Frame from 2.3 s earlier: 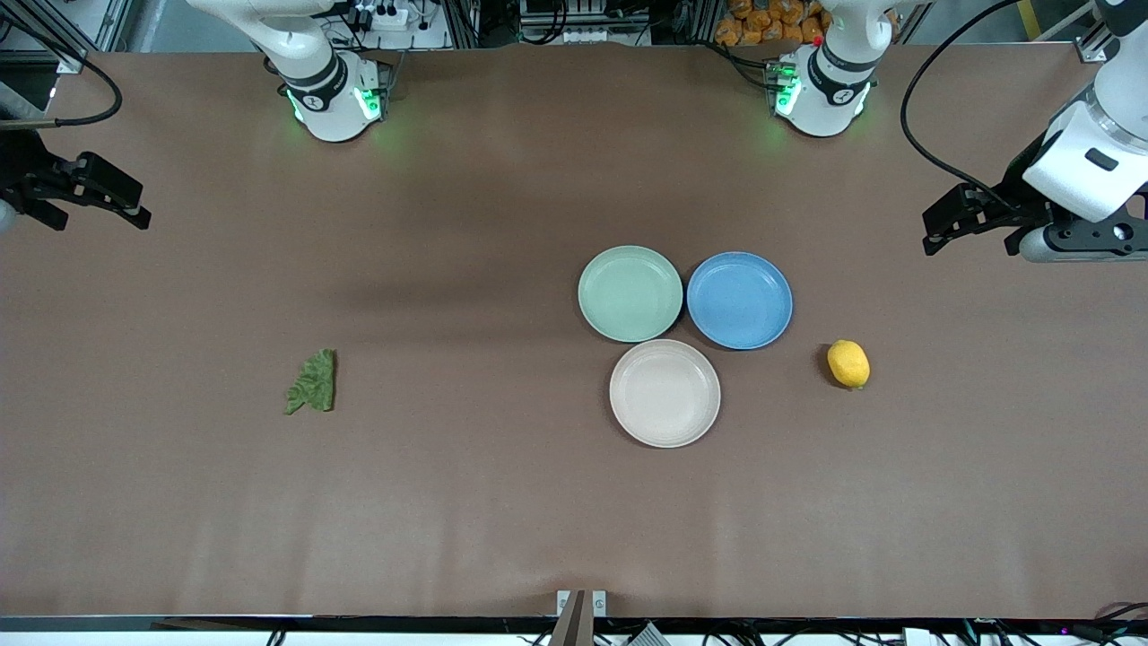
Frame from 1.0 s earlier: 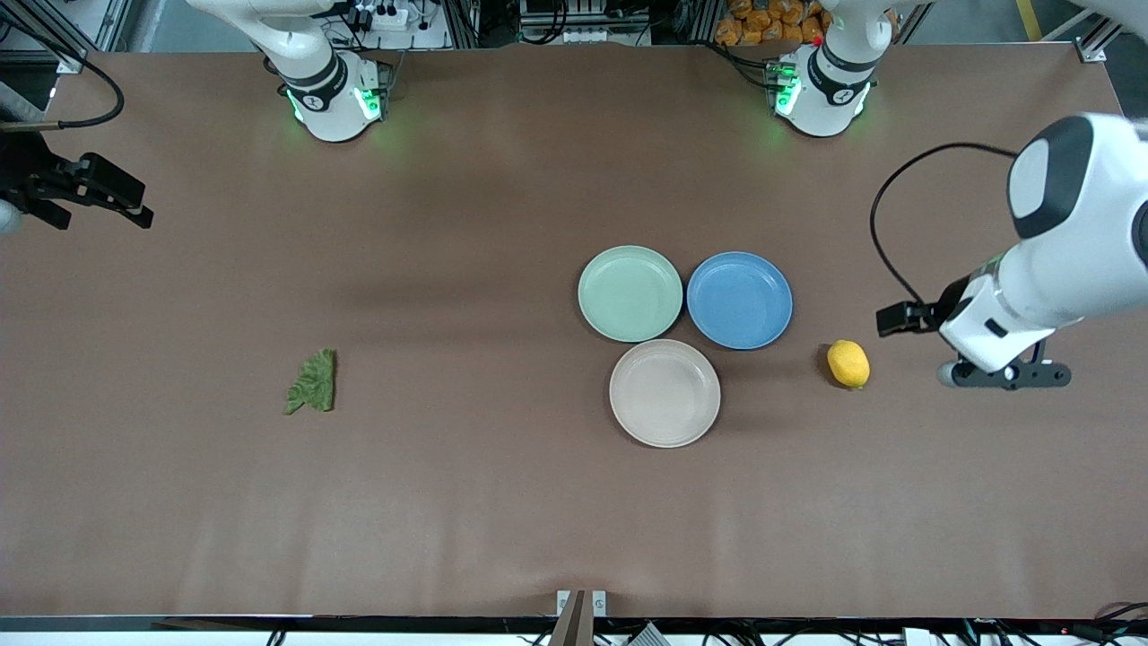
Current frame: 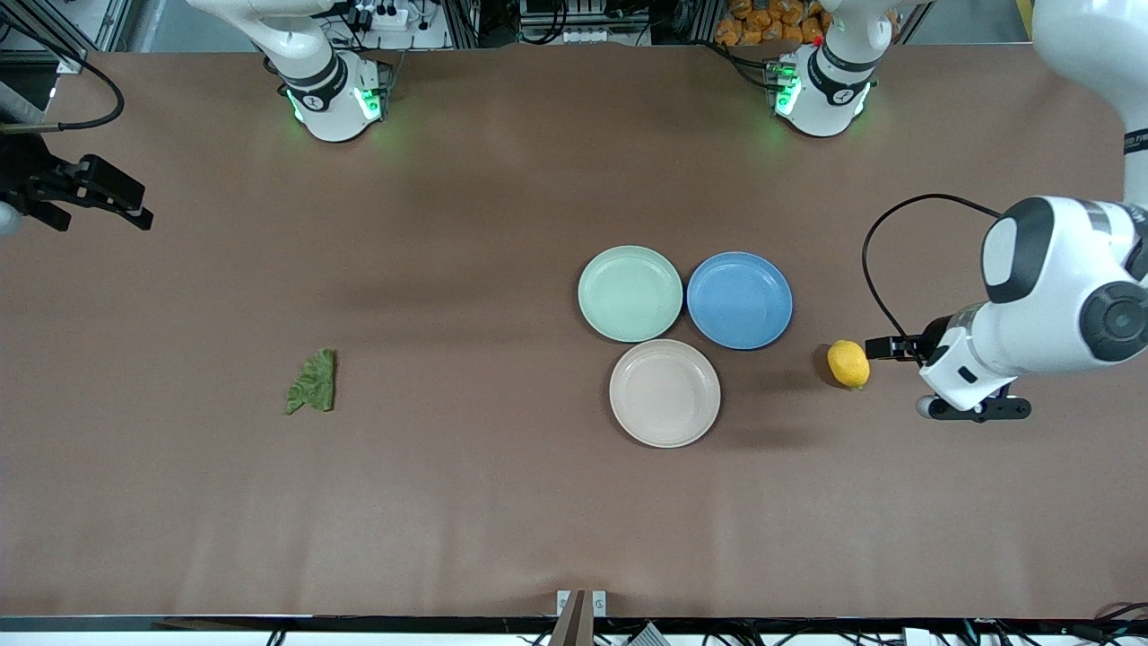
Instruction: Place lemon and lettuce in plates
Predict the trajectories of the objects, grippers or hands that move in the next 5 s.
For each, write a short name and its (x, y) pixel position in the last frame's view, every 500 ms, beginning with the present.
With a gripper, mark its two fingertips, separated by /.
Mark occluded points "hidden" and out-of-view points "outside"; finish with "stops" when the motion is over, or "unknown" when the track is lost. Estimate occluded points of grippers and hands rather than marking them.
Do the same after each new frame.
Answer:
yellow lemon: (848, 364) (848, 364) (848, 364) (848, 364) (848, 364) (848, 364) (831, 377) (813, 391) (787, 402) (734, 401) (700, 396)
green lettuce leaf: (314, 382) (314, 382) (314, 382) (314, 382) (314, 382) (314, 384) (342, 365) (373, 344) (425, 318) (550, 275) (615, 276)
robot's left gripper: (871, 354)/(927, 353) (857, 351)/(911, 351) (839, 358)/(890, 360) (836, 367)/(886, 366) (820, 365)/(868, 363) (823, 361)/(861, 360) (822, 376)/(858, 373) (796, 392)/(832, 386) (768, 409)/(802, 400) (714, 405)/(746, 394) (677, 401)/(710, 388)
robot's right gripper: (71, 223)/(147, 222) (81, 231)/(155, 231) (102, 243)/(172, 242) (207, 310)/(261, 310) (268, 367)/(313, 369) (292, 386)/(327, 388) (309, 387)/(311, 387) (296, 352)/(298, 352) (426, 317)/(428, 318) (554, 273)/(555, 273) (618, 263)/(621, 265)

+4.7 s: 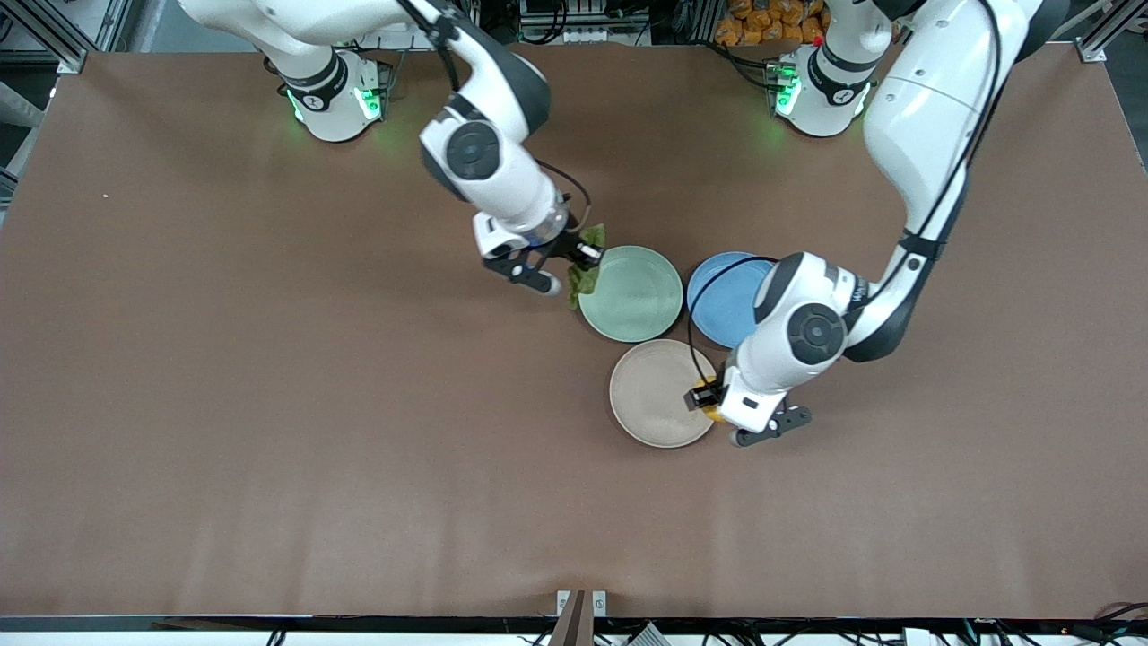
green lettuce leaf: (585, 264) (629, 282) stops
robot's left gripper: (695, 404)/(727, 392) (673, 402)/(715, 387) (693, 416)/(736, 399) (749, 432)/(791, 409) (778, 419)/(818, 391) (790, 380)/(825, 354) (796, 373)/(832, 347) (876, 395)/(906, 363) (888, 374)/(921, 342) (859, 326)/(896, 296) (880, 320)/(925, 297)
robot's right gripper: (583, 265)/(585, 266) (625, 266)/(635, 270) (580, 292)/(619, 313) (453, 318)/(504, 338) (247, 298)/(311, 305) (118, 273)/(190, 273) (65, 250)/(138, 247) (63, 252)/(137, 249) (60, 258)/(135, 256) (45, 244)/(124, 241) (47, 238)/(126, 234)

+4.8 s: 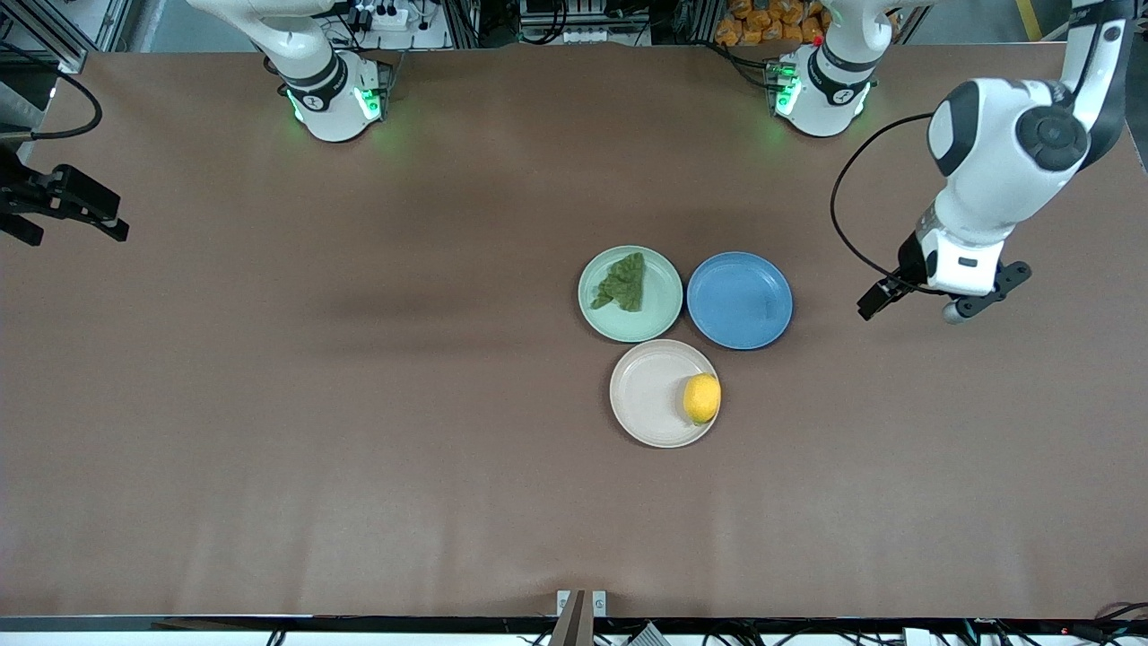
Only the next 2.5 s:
robot's left gripper: (865, 316)/(905, 290) (892, 314)/(944, 296) (926, 250)/(995, 244) (909, 229)/(983, 227) (925, 224)/(1001, 220) (931, 209)/(1009, 205)

